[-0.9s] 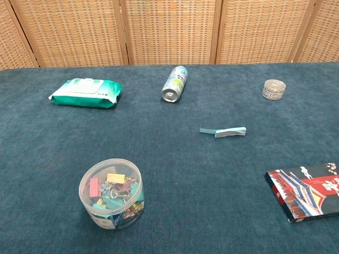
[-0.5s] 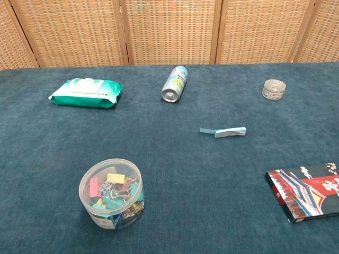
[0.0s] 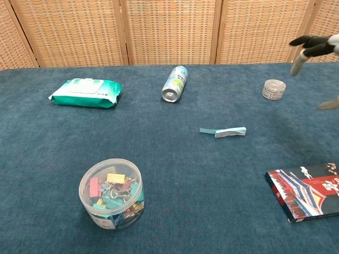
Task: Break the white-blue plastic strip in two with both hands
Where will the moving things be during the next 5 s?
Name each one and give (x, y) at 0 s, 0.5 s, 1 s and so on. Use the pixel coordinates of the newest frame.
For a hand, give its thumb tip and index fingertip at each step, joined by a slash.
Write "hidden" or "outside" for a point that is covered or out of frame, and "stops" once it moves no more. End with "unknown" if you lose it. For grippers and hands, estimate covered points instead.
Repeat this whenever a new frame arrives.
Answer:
white-blue plastic strip: (230, 132) (230, 132) (230, 132) (230, 132) (230, 132) (229, 131) (220, 116) (204, 94) (197, 90) (193, 87) (194, 87)
thin light blue strip: (212, 131) (212, 131) (212, 131) (212, 131) (212, 131) (210, 132) (201, 119) (182, 97) (173, 93) (169, 89) (173, 85)
left robot hand: outside outside outside outside outside outside outside (88, 85)/(112, 29) (134, 94)/(147, 58) (166, 95)/(171, 76) (173, 87)/(173, 78)
right robot hand: (318, 107)/(292, 75) (280, 119)/(265, 100) (253, 131)/(244, 121) (245, 135)/(238, 125) (242, 133)/(238, 127) (239, 129)/(237, 125) (231, 113)/(229, 110) (216, 92)/(214, 88) (209, 88)/(207, 84) (205, 86)/(203, 81) (207, 85)/(205, 81)

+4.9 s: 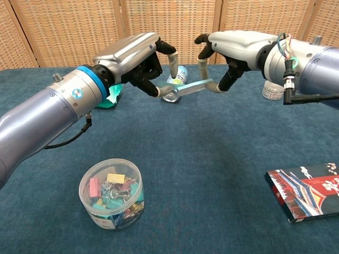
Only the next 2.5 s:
white-blue plastic strip: (194, 87) (194, 85) (196, 82) (207, 84) (214, 93) (206, 115)
thin light blue strip: (172, 85) (175, 83) (176, 82) (145, 82) (97, 92) (103, 128)
left robot hand: (173, 87)/(174, 77) (172, 85)/(172, 79) (173, 84)/(171, 80) (141, 83)/(140, 80) (93, 95)/(93, 83) (54, 97)/(68, 47)
right robot hand: (207, 85)/(205, 81) (207, 83)/(205, 79) (209, 80)/(207, 76) (219, 82)/(217, 78) (226, 90)/(223, 86) (253, 94)/(238, 49)

